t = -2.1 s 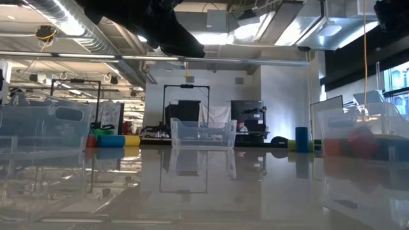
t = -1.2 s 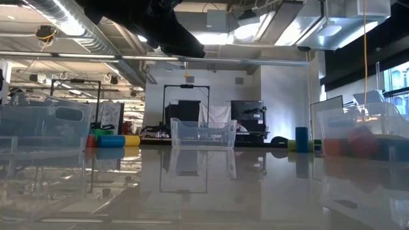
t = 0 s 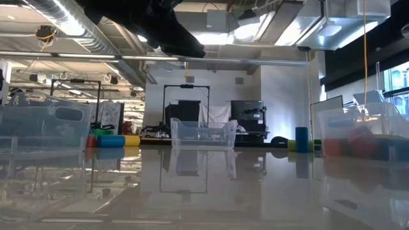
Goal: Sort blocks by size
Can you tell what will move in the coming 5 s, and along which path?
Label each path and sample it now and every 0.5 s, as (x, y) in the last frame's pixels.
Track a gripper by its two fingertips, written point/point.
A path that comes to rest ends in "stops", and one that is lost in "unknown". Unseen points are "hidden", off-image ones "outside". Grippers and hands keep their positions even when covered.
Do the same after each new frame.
red rectangular block: hidden hidden hidden hidden hidden (406, 68) (388, 79) (378, 104) (372, 126) (370, 134) (370, 134)
robot's right gripper: outside outside outside outside outside outside (376, 84)/(376, 85) (369, 113)/(371, 112) (353, 107)/(361, 106) (324, 99)/(334, 96) (326, 114)/(332, 108)

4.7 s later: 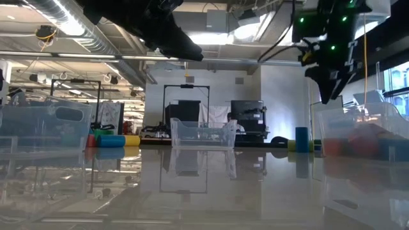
red half-round block: hidden hidden hidden hidden hidden hidden hidden hidden (318, 110) (337, 91) (373, 89)
robot's right gripper: (324, 103)/(333, 99) (335, 124)/(338, 118) (338, 136)/(337, 130) (343, 143)/(340, 138) (350, 149)/(345, 144) (350, 149)/(347, 146) (350, 146)/(348, 145) (334, 131)/(332, 129) (312, 109)/(312, 108) (323, 85)/(322, 85) (390, 88)/(387, 88)

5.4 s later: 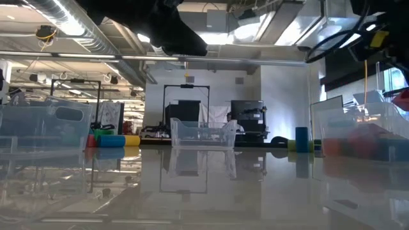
red half-round block: (405, 100) (405, 111) (406, 123) stops
blue arch block: (77, 140) (77, 140) (77, 140) (77, 140) (77, 140) (77, 140) (77, 140) (77, 140) (77, 136) (104, 100) (150, 59)
robot's left gripper: (206, 51)/(205, 46) (205, 55)/(204, 49) (165, 82)/(170, 80) (124, 98)/(131, 103) (117, 104)/(116, 111) (95, 115)/(87, 120) (96, 123)/(82, 126) (85, 133)/(73, 136) (79, 132)/(73, 133) (105, 101)/(103, 103) (150, 67)/(150, 62)
robot's right gripper: outside (355, 106)/(355, 104) (289, 87)/(297, 89) (270, 71)/(277, 76) (269, 86)/(275, 87) (264, 88)/(269, 88) (263, 87)/(269, 88) (263, 87)/(269, 88) (263, 87)/(269, 88) (265, 88)/(269, 91) (255, 74)/(259, 77)

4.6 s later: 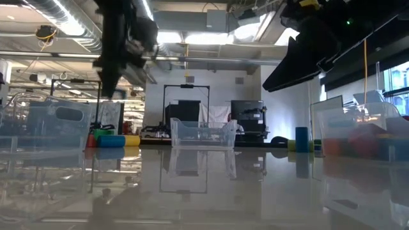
blue arch block: (111, 91) (160, 51) (197, 32) (220, 33) (228, 34) (227, 36) (226, 45) (223, 58) (230, 59) (272, 62) (315, 76)
robot's left gripper: (113, 95)/(111, 96) (162, 61)/(162, 56) (203, 38)/(202, 29) (234, 41)/(234, 29) (238, 46)/(240, 34) (238, 47)/(239, 35) (238, 47)/(239, 34) (237, 48)/(237, 38) (240, 45)/(241, 35) (280, 47)/(284, 38) (320, 61)/(327, 56)
robot's right gripper: (265, 89)/(269, 91) (251, 69)/(256, 72) (238, 38)/(244, 36) (233, 26)/(238, 18) (233, 26)/(234, 20) (229, 24)/(229, 19) (229, 29)/(228, 25) (231, 34)/(231, 32) (258, 25)/(259, 23) outside outside

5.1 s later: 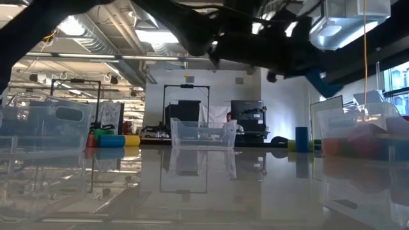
blue arch block: (323, 80) (342, 96) (345, 130) stops
robot's left gripper: (328, 64)/(335, 59) (342, 73)/(352, 69) (333, 71)/(347, 64) (262, 69)/(267, 69) (180, 35)/(183, 35) (134, 43)/(140, 45) (114, 81)/(121, 86) (107, 111)/(112, 117) (99, 121)/(104, 127) (105, 128)/(111, 132) (103, 134)/(111, 137)

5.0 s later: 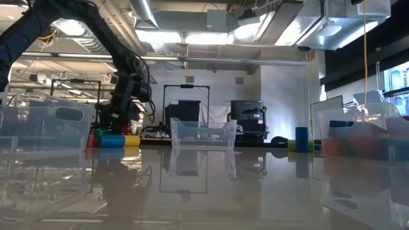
green block: (104, 135) (113, 124) (123, 113) (144, 86) (182, 37) (208, 11) (214, 4) (222, 6) (220, 4) stops
robot's left gripper: (103, 134)/(111, 137) (102, 136)/(105, 138) (113, 127)/(115, 128) (148, 85)/(149, 85) (185, 34)/(186, 33) (217, 8)/(217, 5) outside outside stops
robot's right gripper: outside outside outside outside outside (272, 19)/(271, 25) (235, 10)/(236, 22) outside/(226, 10) outside/(220, 10) outside/(220, 7) (220, 1)/(220, 6)

